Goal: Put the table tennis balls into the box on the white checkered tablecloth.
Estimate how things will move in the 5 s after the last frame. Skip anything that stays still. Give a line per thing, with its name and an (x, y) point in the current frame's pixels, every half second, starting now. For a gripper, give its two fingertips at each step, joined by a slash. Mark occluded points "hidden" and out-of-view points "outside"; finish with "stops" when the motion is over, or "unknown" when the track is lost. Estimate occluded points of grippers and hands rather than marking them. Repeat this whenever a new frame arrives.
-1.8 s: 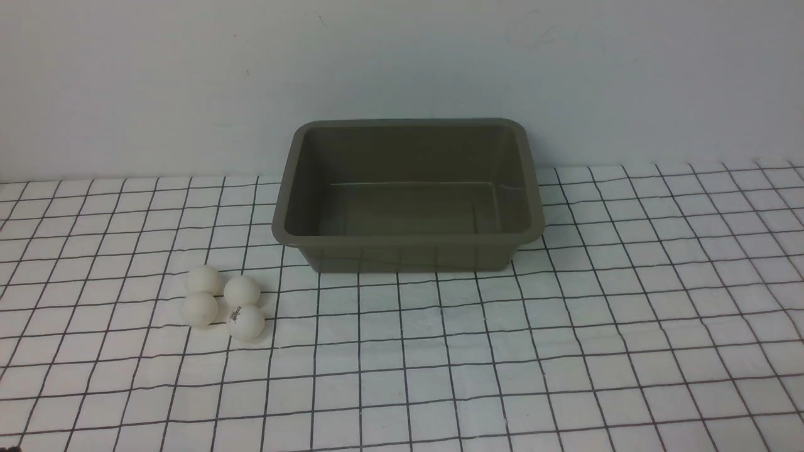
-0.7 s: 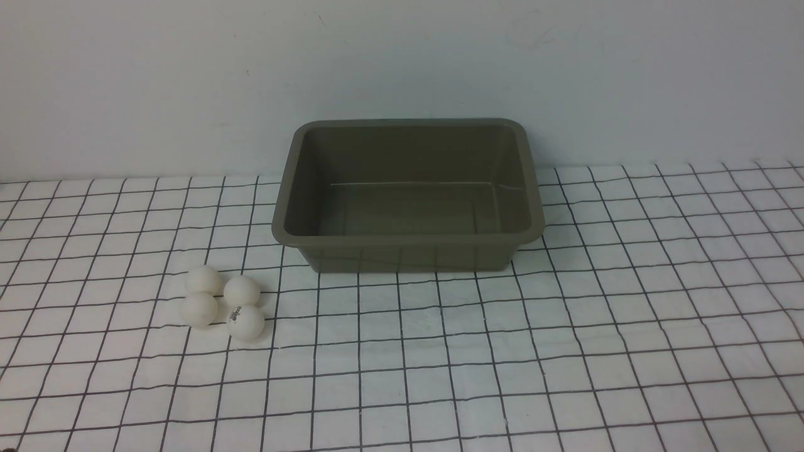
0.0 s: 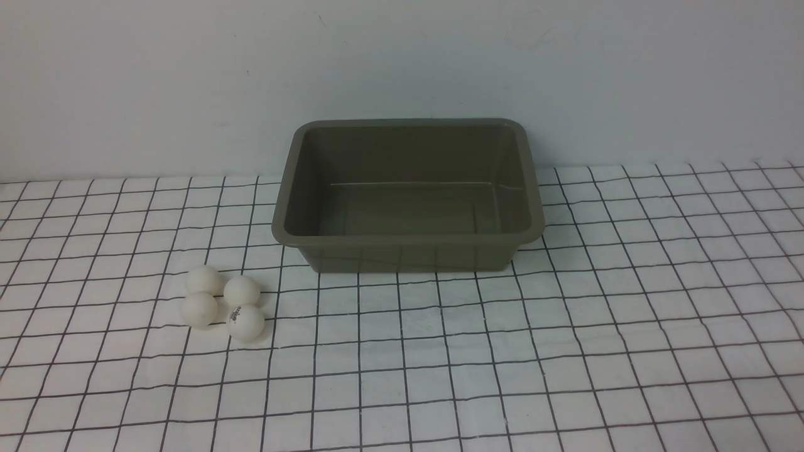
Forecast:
robot's left gripper: outside outside outside outside (45, 135)/(45, 135) (98, 207)/(98, 207) (27, 216)/(28, 216) outside (156, 263)/(171, 268) (188, 244)/(221, 257) (172, 257)/(205, 266)

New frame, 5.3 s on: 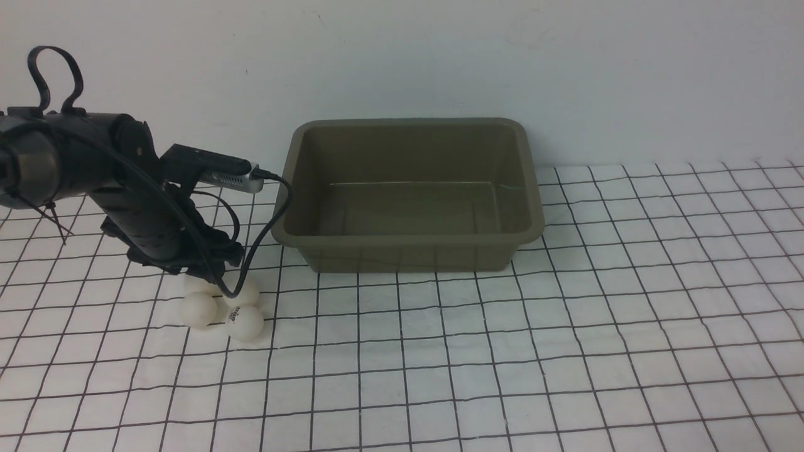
white table tennis ball: (203, 281) hidden hidden hidden hidden (373, 218) (384, 218) (401, 220) (413, 225) (423, 230) (423, 229)
white table tennis ball: (241, 293) (241, 293) (241, 293) (241, 293) (241, 293) (241, 293) (241, 293) (241, 293) (241, 293) (237, 291) (267, 264)
robot's left gripper: (185, 268)/(217, 276) (190, 282)/(222, 290) (190, 266)/(218, 274) (212, 140)/(241, 151) (341, 180)/(370, 200) (269, 146)/(309, 168) (212, 243)/(254, 256) (218, 263)/(257, 277) (222, 279)/(260, 294) (228, 283)/(258, 294) (199, 247)/(228, 258)

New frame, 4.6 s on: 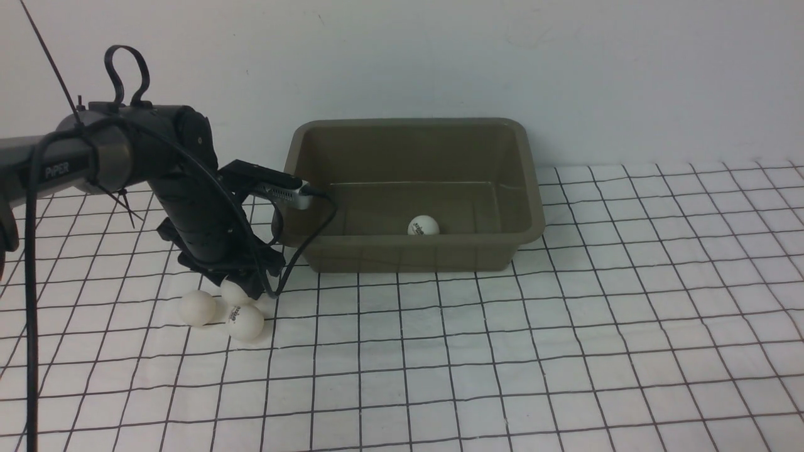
white table tennis ball: (237, 290) (277, 255) (317, 220) hidden hidden hidden hidden (374, 244) stops
robot's left gripper: (231, 282)/(257, 291) (184, 200)/(214, 211) (318, 183)/(345, 194) (306, 154)/(346, 176) (165, 137)/(218, 155) (159, 283)/(209, 297) (171, 285)/(218, 301) (158, 290)/(206, 300) (173, 296)/(211, 305) (179, 293)/(209, 300) (156, 229)/(188, 236)

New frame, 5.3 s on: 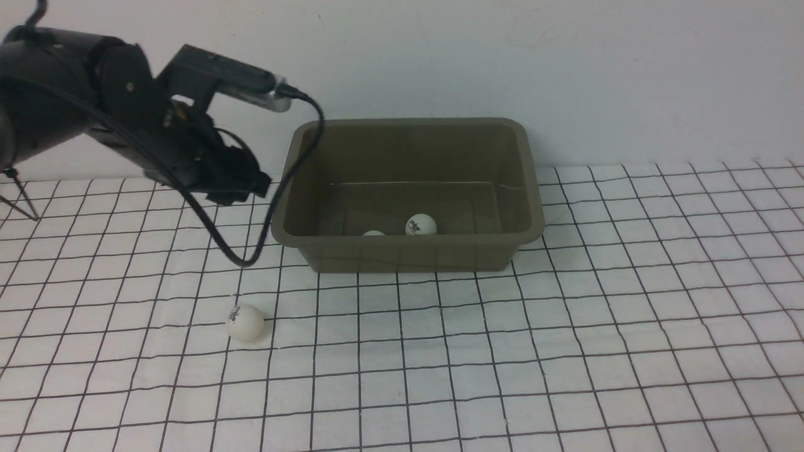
white table tennis ball: (421, 229) (421, 229) (427, 225) (442, 218) (448, 213) stops
white table tennis ball: (374, 244) (387, 244) (398, 244) (399, 244) (395, 244) (385, 244) (373, 244) (365, 245) (365, 245) (382, 244) (413, 244)
white table tennis ball: (246, 323) (246, 323) (246, 323) (246, 323) hidden hidden hidden (226, 321) hidden (333, 202) (335, 211)
robot's left gripper: (236, 174)/(267, 186) (339, 176)/(368, 194) (303, 182)/(341, 206) (235, 220)/(278, 245) (210, 273)/(250, 293) (226, 303)/(264, 322) (238, 318)/(268, 333) (212, 291)/(242, 306) (306, 159)/(333, 170) (342, 183)/(373, 195) (330, 66)/(331, 66)

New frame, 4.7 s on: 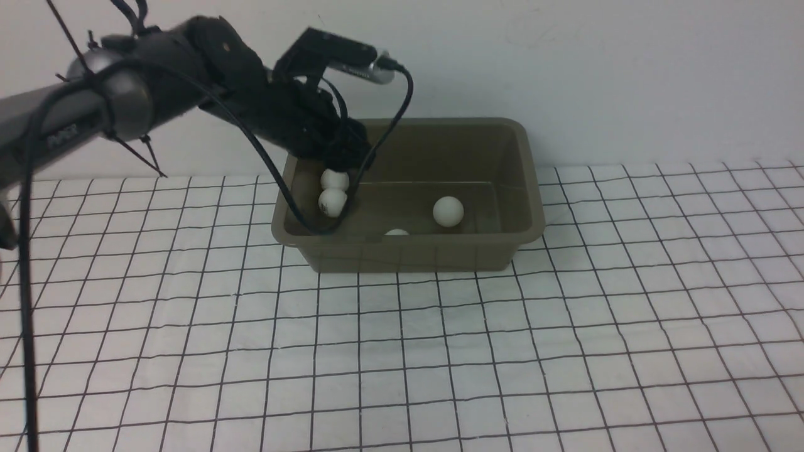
white table tennis ball: (397, 244) (427, 245) hidden hidden hidden hidden (436, 245) stops
white table tennis ball: (333, 202) (337, 218) (340, 233) (344, 247) (358, 246) (371, 245) (379, 244) (367, 245) stops
robot's left gripper: (347, 148)/(373, 160) (267, 34)/(267, 34) (169, 211)/(169, 211) (147, 348)/(147, 348) outside (5, 418)/(5, 418) outside outside outside stops

